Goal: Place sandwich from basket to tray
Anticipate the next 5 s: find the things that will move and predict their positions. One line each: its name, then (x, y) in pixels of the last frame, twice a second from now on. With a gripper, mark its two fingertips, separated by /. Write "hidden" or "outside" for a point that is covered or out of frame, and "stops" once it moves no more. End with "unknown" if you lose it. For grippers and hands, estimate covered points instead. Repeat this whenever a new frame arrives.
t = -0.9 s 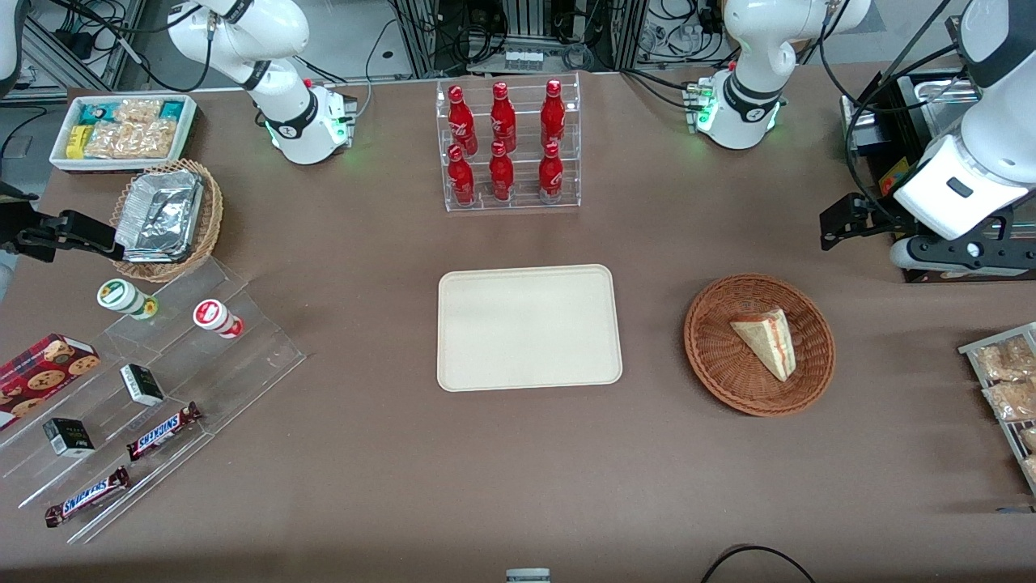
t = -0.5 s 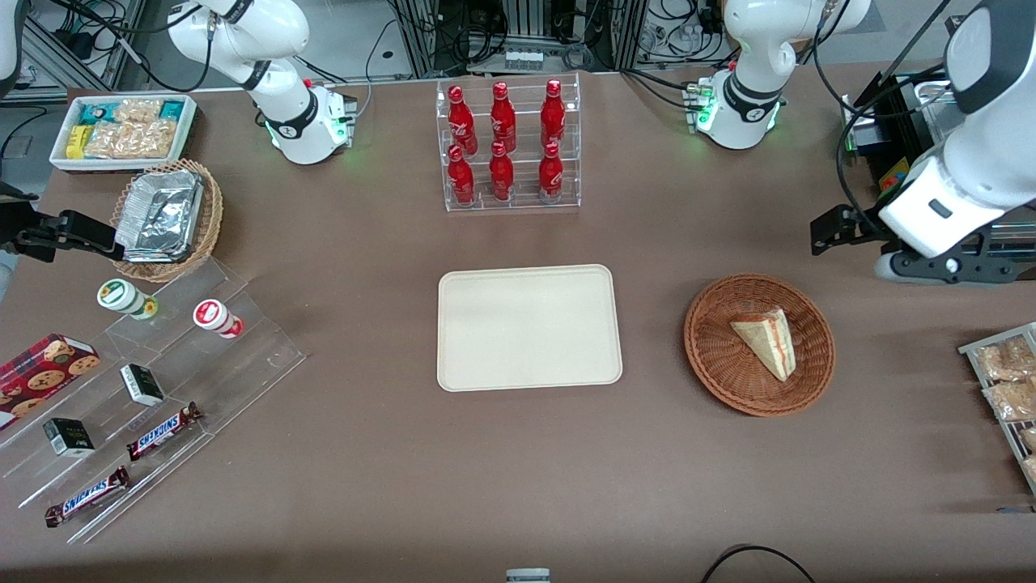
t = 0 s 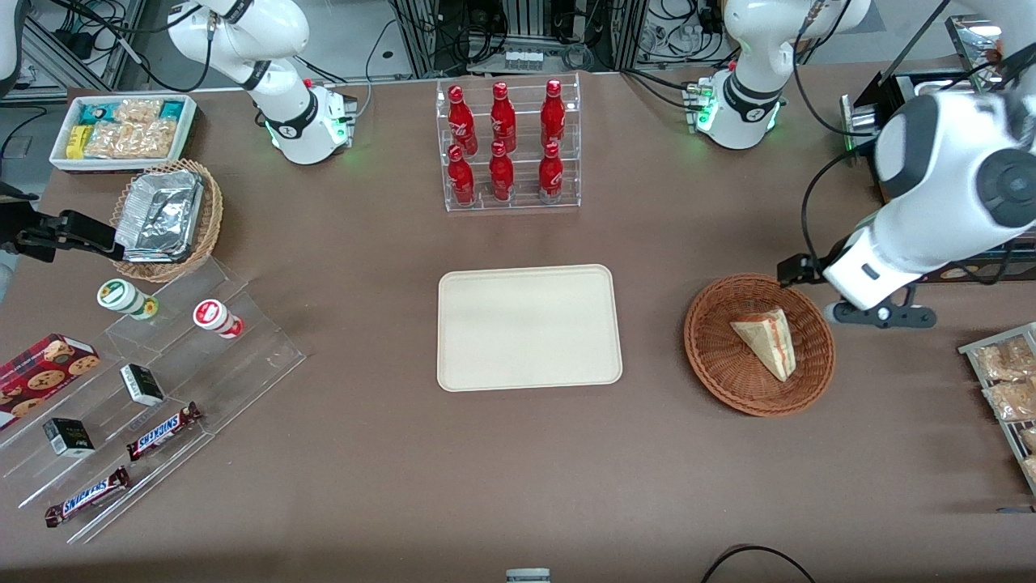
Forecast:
triangular sandwich: (767, 342) (767, 342) (767, 342) (767, 342) (767, 342) (769, 341) (771, 340) (756, 336) (698, 336) (609, 338) (561, 335)
gripper: (785, 283)/(841, 286) (779, 313)/(827, 311) (781, 333)/(813, 306) (773, 340)/(799, 309) (761, 342)/(787, 311) (757, 340)/(778, 314) (766, 329)/(775, 319) (766, 320)/(773, 316) (695, 321)/(703, 319) (606, 315)/(614, 313) (554, 313)/(562, 311)

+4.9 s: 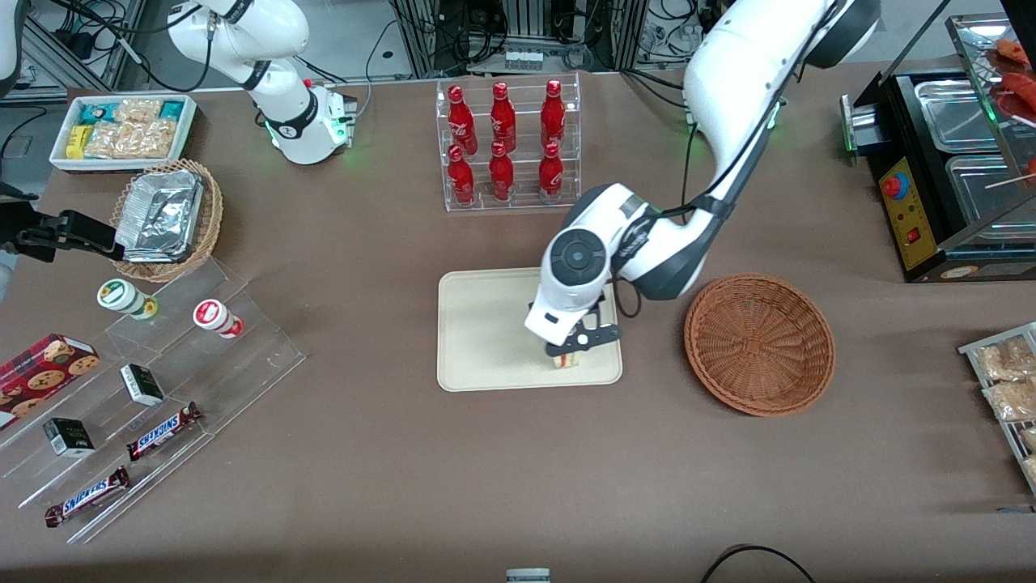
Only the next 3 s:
triangular sandwich: (563, 335) (549, 334) (536, 334) stops
gripper: (561, 314)/(568, 311) (531, 316)/(538, 313) (527, 318)/(536, 314) (510, 328)/(545, 314) (521, 326)/(569, 314) (599, 334)/(651, 321) (695, 339)/(750, 328)

